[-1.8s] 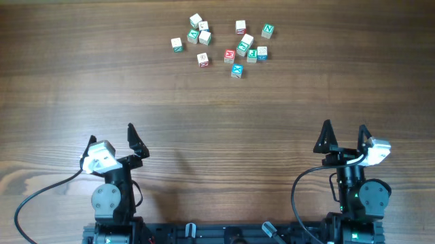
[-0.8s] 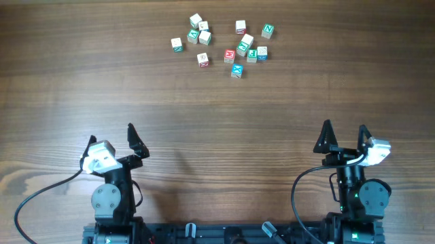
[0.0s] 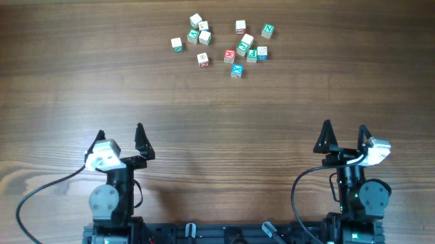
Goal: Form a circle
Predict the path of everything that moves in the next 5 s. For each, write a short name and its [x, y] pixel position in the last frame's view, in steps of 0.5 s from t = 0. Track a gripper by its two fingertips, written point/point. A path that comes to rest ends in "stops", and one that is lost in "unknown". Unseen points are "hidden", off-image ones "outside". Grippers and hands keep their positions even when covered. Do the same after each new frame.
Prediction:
white block with red side: [203, 60] [203, 60] [203, 60] [203, 60] [203, 60] hidden hidden hidden hidden [169, 97] hidden
robot's left gripper: [102, 131]/[138, 124] [104, 66]/[144, 63] [121, 61]/[157, 57] [127, 60]/[163, 56] [126, 46]/[163, 44] [166, 38]/[198, 40] [187, 47]/[215, 50] [189, 55]/[216, 52] [198, 59]/[206, 57] [174, 75]/[181, 75] [161, 97]/[168, 97]
robot's right gripper: [327, 121]/[361, 125] [327, 121]/[361, 125] [328, 120]/[358, 125] [325, 116]/[337, 121] [318, 117]/[331, 118] [320, 119]/[320, 134] [309, 124]/[322, 132] [306, 126]/[320, 135] [302, 132]/[313, 148] stops

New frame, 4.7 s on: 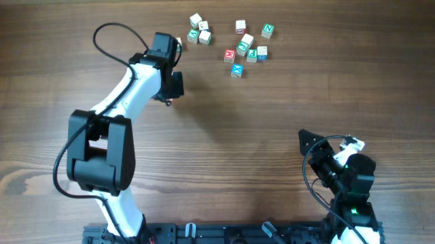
white block with red side: [169, 97] hidden hidden hidden hidden hidden hidden [158, 96] stops
robot's left gripper: [165, 94]/[172, 93] [162, 94]/[169, 96] [156, 94]/[172, 100] [150, 93]/[166, 100] [142, 90]/[166, 101] [139, 87]/[163, 102] [151, 81]/[177, 98] [159, 19]/[193, 32] [161, 18]/[195, 30] [171, 18]/[204, 27] [164, 36]/[192, 31]
robot's right gripper: [301, 132]/[312, 148] [301, 132]/[312, 148] [301, 132]/[312, 148] [301, 132]/[312, 148] [301, 132]/[312, 148] [301, 132]/[312, 148] [301, 132]/[312, 148] [301, 132]/[312, 148] [294, 118]/[305, 120] [292, 119]/[301, 123] [291, 120]/[300, 125]

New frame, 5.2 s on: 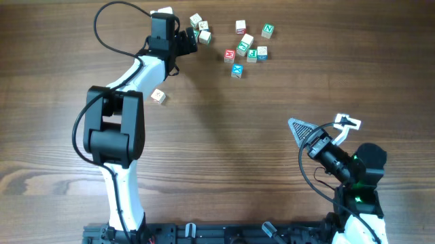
robot's left gripper: [165, 42]/[191, 37] [166, 46]/[186, 42] [172, 45]/[179, 44] [162, 41]/[169, 39] [183, 93]/[190, 91] [177, 118]/[183, 115] [174, 102]/[180, 98] [170, 95]/[187, 85] [104, 95]/[134, 69] [99, 103]/[130, 77] [87, 110]/[120, 84]
robot's right gripper: [290, 120]/[299, 127] [290, 121]/[298, 128] [290, 121]/[298, 128] [290, 121]/[297, 129] [288, 122]/[296, 130] [287, 124]/[295, 132] [287, 124]/[295, 132] [287, 124]/[295, 132] [289, 97]/[304, 103] [243, 63]/[272, 66] [222, 63]/[245, 68]

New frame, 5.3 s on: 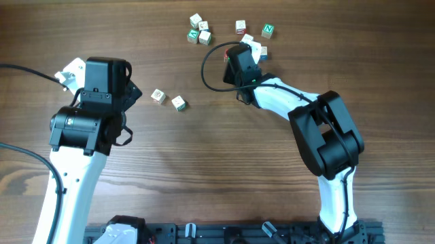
robot's left gripper: [87, 110]/[120, 84] [60, 121]/[86, 87] [59, 127]/[77, 91] stops
robot's right gripper: [231, 66]/[242, 69] [229, 70]/[237, 70] [176, 114]/[185, 111] [169, 120]/[177, 117] [155, 122]/[172, 111] [167, 102]/[196, 86] [174, 109]/[195, 91] [174, 107]/[188, 94] [177, 107]/[185, 99] [176, 103]/[182, 98] [173, 100]/[179, 94]

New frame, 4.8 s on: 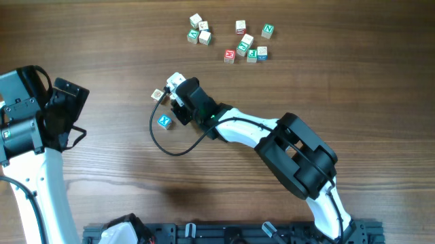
robot's right gripper: [173, 101]/[179, 95] [171, 98]/[177, 93] [170, 98]/[177, 93] [170, 98]/[177, 94] [170, 98]/[177, 93] [167, 100]/[180, 91] [167, 105]/[188, 90] [195, 81]/[196, 80] [186, 86]/[186, 86] [182, 89]/[182, 89] [181, 92]/[181, 92]

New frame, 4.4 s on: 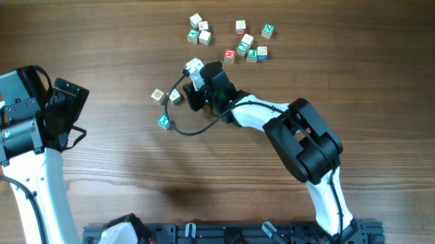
robot's right gripper: [183, 88]/[184, 88] [181, 92]/[181, 92] [179, 93]/[179, 93] [178, 92]/[178, 92] [178, 92]/[178, 92] [177, 92]/[177, 92] [186, 90]/[186, 90] [183, 95]/[183, 95] [180, 97]/[180, 97] stops

